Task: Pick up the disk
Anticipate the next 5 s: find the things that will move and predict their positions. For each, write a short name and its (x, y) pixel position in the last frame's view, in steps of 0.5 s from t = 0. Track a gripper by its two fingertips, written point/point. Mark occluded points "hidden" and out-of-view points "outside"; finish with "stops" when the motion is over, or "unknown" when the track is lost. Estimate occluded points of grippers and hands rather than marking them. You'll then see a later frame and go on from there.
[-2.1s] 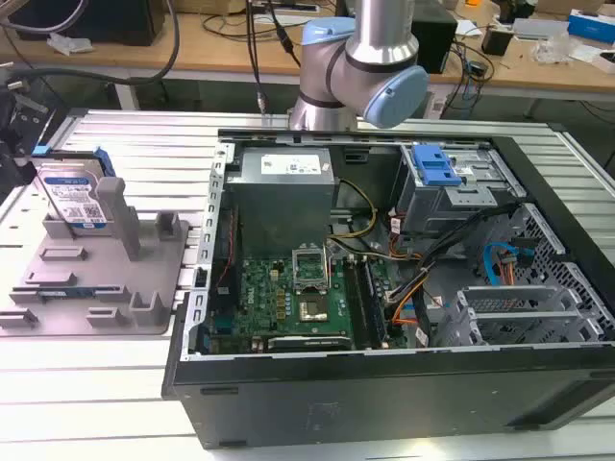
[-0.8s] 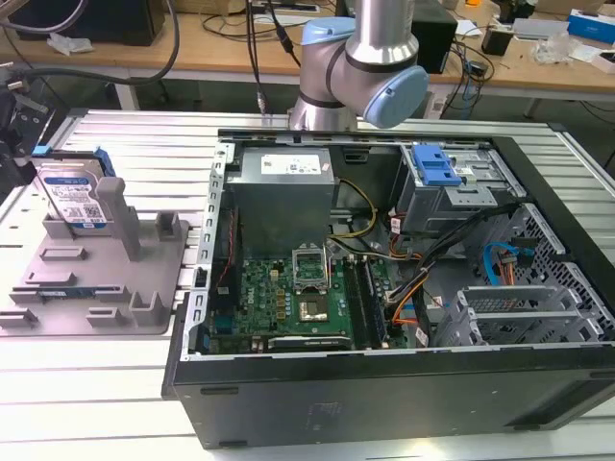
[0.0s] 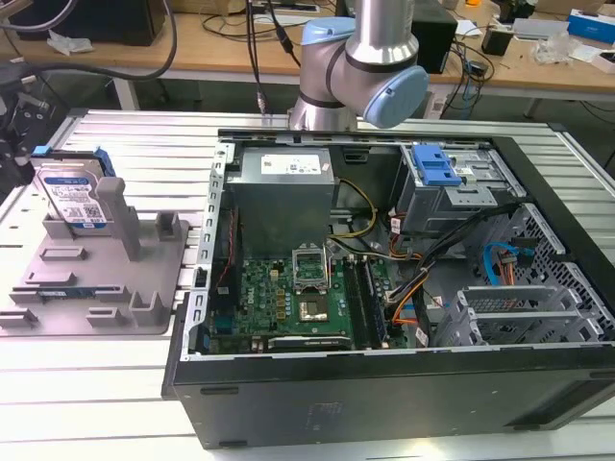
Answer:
robot gripper: (12, 191)/(30, 181) (12, 189)/(28, 181) (13, 188)/(27, 181) (15, 187)/(28, 181) (15, 186)/(31, 180) (8, 187)/(38, 177) (3, 188)/(42, 175) (2, 189)/(41, 174) stops

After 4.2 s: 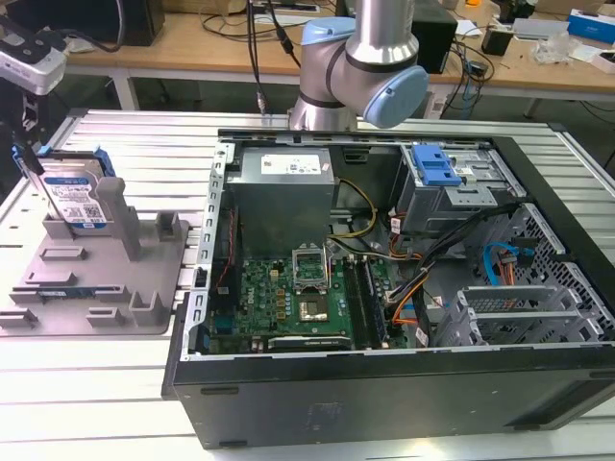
robot gripper: (0, 190)/(40, 173) (2, 192)/(38, 172) (5, 193)/(36, 172) (7, 194)/(34, 171) (9, 196)/(32, 171) (11, 186)/(34, 163) (14, 174)/(38, 154) (16, 162)/(41, 144) (18, 150)/(45, 134) (17, 145)/(44, 131) (14, 145)/(40, 131)

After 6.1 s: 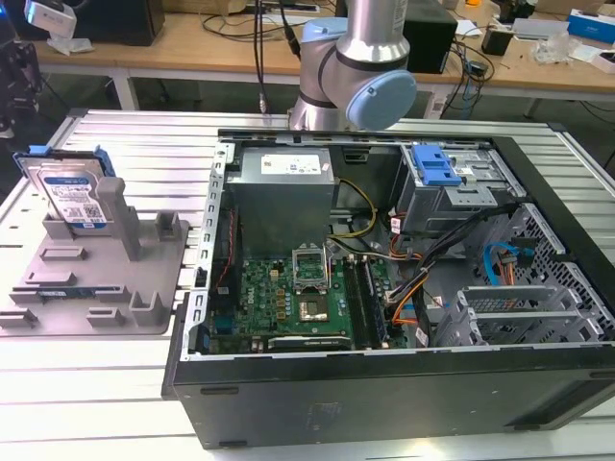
robot gripper: (7, 146)/(33, 133) (12, 150)/(37, 136) (16, 155)/(41, 140) (19, 158)/(43, 142) (22, 161)/(45, 144) (25, 164)/(46, 146) (27, 167)/(48, 149) (29, 170)/(49, 151) (32, 172)/(51, 154) (34, 175)/(53, 156) (36, 177)/(54, 157)

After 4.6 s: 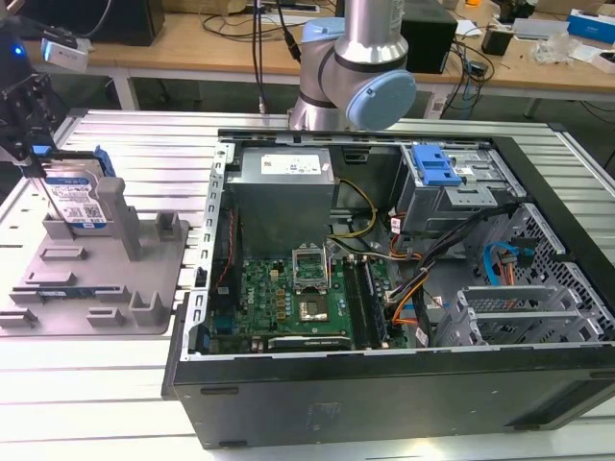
robot gripper: (35, 176)/(53, 157) (36, 177)/(54, 158) (38, 178)/(55, 159) (40, 179)/(56, 160) (40, 180)/(56, 161) (41, 180)/(53, 164) (42, 180)/(51, 168) stops

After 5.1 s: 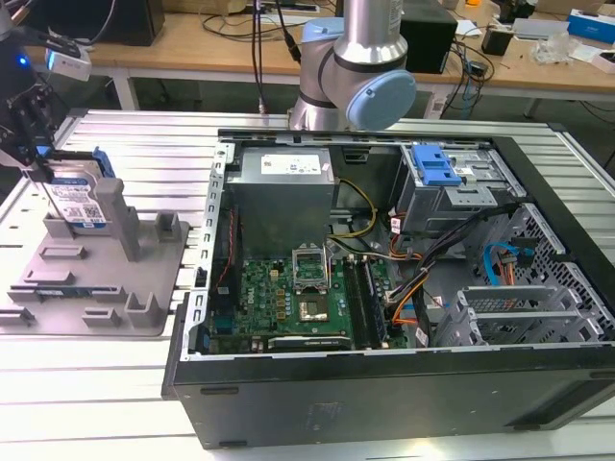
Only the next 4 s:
hard disk in blue caddy: (73, 192) (72, 193) (71, 189) (67, 180) (63, 171) (59, 161) (53, 146) (45, 125) (37, 103)
robot gripper: (42, 181)/(49, 171) (42, 182)/(48, 172) (39, 178)/(46, 168) (33, 167)/(40, 157) (27, 156)/(34, 146) (21, 145)/(28, 135) (12, 127)/(20, 117) (3, 104)/(10, 95) (1, 79)/(3, 70)

